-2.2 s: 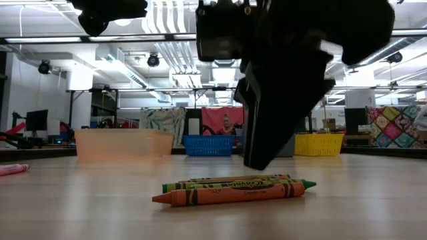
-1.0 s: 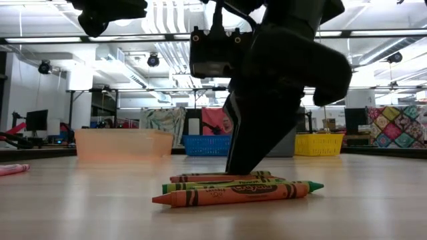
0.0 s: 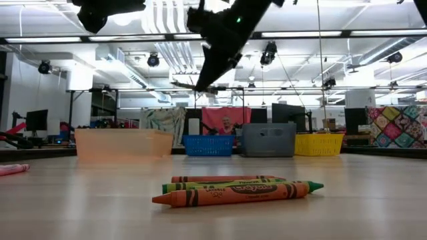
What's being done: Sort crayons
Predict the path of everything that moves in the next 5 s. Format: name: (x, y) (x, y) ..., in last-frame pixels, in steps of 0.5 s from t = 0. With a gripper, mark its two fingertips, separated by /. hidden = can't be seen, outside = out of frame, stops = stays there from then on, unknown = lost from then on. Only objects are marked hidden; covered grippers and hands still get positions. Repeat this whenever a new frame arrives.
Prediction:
green crayon: (194, 88) (204, 111) (212, 130) hidden hidden hidden hidden hidden hidden hidden hidden
robot's left gripper: (144, 8)/(144, 2) outside (137, 16)/(139, 14) (137, 28)/(140, 26) (94, 67)/(97, 64) (61, 63)/(64, 57) (18, 103)/(27, 97) outside outside outside outside
robot's right gripper: (201, 91)/(201, 91) (206, 98)/(206, 98) (217, 129)/(217, 129) (210, 121)/(211, 120) (212, 82)/(215, 84) (245, 54)/(245, 58) (301, 94)/(297, 96) (298, 120)/(294, 121) (297, 117)/(293, 118) (297, 116)/(294, 118) (281, 112)/(277, 114)

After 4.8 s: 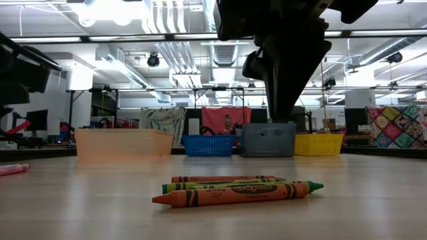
dark crayon: hidden hidden hidden (15, 118) (97, 89) (124, 114) hidden hidden hidden hidden hidden
robot's left gripper: outside outside outside (18, 122)/(18, 122) (105, 86)/(105, 86) (141, 107)/(141, 107) (139, 133)/(141, 133) (155, 105)/(157, 104) (163, 32)/(164, 29) (164, 12)/(165, 8) (164, 14)/(165, 9)
robot's right gripper: (282, 113)/(279, 114) (274, 110)/(271, 112) (264, 107)/(261, 110) (291, 129)/(287, 130) (315, 146)/(310, 146) (296, 117)/(292, 117) (280, 105)/(278, 105) (246, 99)/(245, 101) (215, 96)/(214, 98) (199, 61)/(198, 72) (216, 137)/(215, 141)

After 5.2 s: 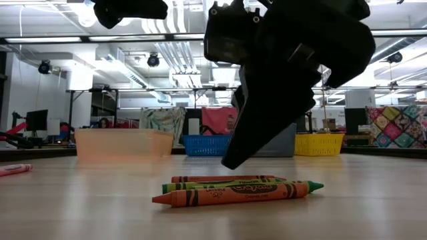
orange crayon: (229, 180) (227, 177) (225, 175) (223, 172) (252, 92) (296, 124) hidden hidden hidden hidden hidden
robot's left gripper: (164, 15)/(165, 10) (165, 14)/(165, 9) (165, 13)/(166, 9) (165, 13)/(166, 9) outside (158, 4)/(159, 1) (162, 28)/(165, 27) (157, 39)/(159, 38) (130, 80)/(133, 77) (81, 101)/(84, 98) (21, 130)/(28, 129)
robot's right gripper: (229, 159)/(227, 160) (215, 148)/(215, 151) (216, 180)/(216, 180) (209, 168)/(209, 168) (246, 91)/(246, 91) (293, 116)/(293, 116) (301, 138)/(302, 138) (299, 135)/(302, 135) (279, 96)/(282, 97) (265, 70)/(267, 71) (268, 69)/(270, 71)

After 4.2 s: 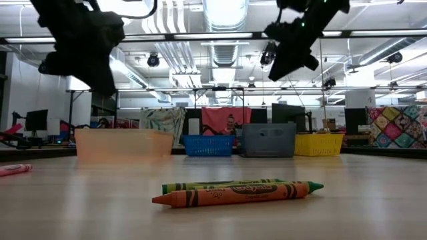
red crayon: (5, 168) (5, 168) (5, 168) (5, 168) (4, 169) (11, 146) (117, 27) (175, 7) (197, 9) stops
red crayon: (11, 170) (11, 170) (11, 170) (12, 170) (19, 171) (33, 171) (49, 171) (68, 171) (83, 171) (97, 171) (109, 170)
robot's left gripper: (111, 95)/(114, 92) (48, 111)/(52, 108) outside/(2, 147) outside outside outside (118, 32)/(118, 32) outside outside stops
robot's right gripper: (272, 81)/(275, 82) (264, 64)/(265, 66) (268, 71)/(270, 72) (262, 66)/(264, 68) (260, 65)/(263, 67) (260, 71)/(262, 72) (239, 51)/(239, 53) outside outside outside outside

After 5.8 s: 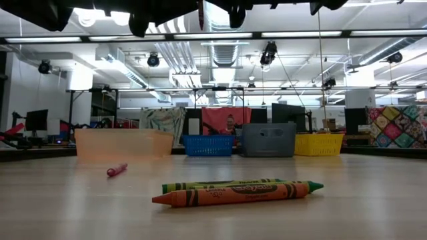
red crayon: (201, 11) (244, 80) hidden hidden hidden hidden hidden hidden hidden hidden hidden
red crayon: (117, 170) (117, 170) (117, 170) (117, 170) (117, 170) (117, 170) (117, 170) (130, 168) (156, 123) (186, 31) (203, 6)
robot's left gripper: (196, 4)/outside (185, 22)/(193, 17) (187, 57)/(193, 56) (182, 73)/(185, 72) (157, 92)/(153, 89) (134, 114)/(114, 113) (128, 158)/(106, 164) (124, 169)/(117, 171) (139, 138)/(139, 138) (174, 49)/(174, 49) (201, 4)/(201, 4)
robot's right gripper: outside (220, 60)/(221, 60) (256, 128)/(256, 128) (250, 123)/(256, 125) (250, 86)/(253, 89) (257, 53)/(259, 59) (268, 69)/(270, 74) (267, 77)/(269, 82) (251, 66)/(251, 72) (233, 28)/(232, 34) outside/(227, 2)

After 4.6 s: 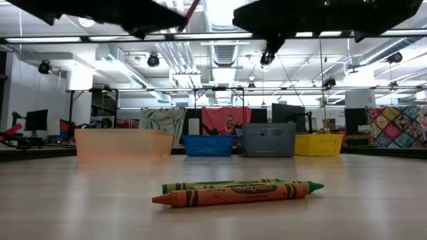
red crayon: (191, 11) (206, 5) (207, 5) (209, 20) (210, 36) (238, 77) (266, 118) hidden hidden hidden hidden
robot's left gripper: (183, 28)/(183, 28) (205, 5)/(205, 5) (206, 12)/(206, 12) (205, 13)/(206, 12) (201, 26)/(206, 20) (184, 56)/(194, 55) (185, 61)/(193, 61) (185, 61)/(194, 60) (204, 49)/(205, 43) (197, 74)/(193, 66) (222, 100)/(219, 103)
robot's right gripper: (233, 18)/(232, 24) outside/(221, 1) outside outside (201, 20)/(201, 20) (248, 87)/(248, 87) (260, 113)/(261, 113) (260, 115)/(264, 116) (253, 81)/(256, 85) (279, 62)/(279, 68) (321, 97)/(320, 104)

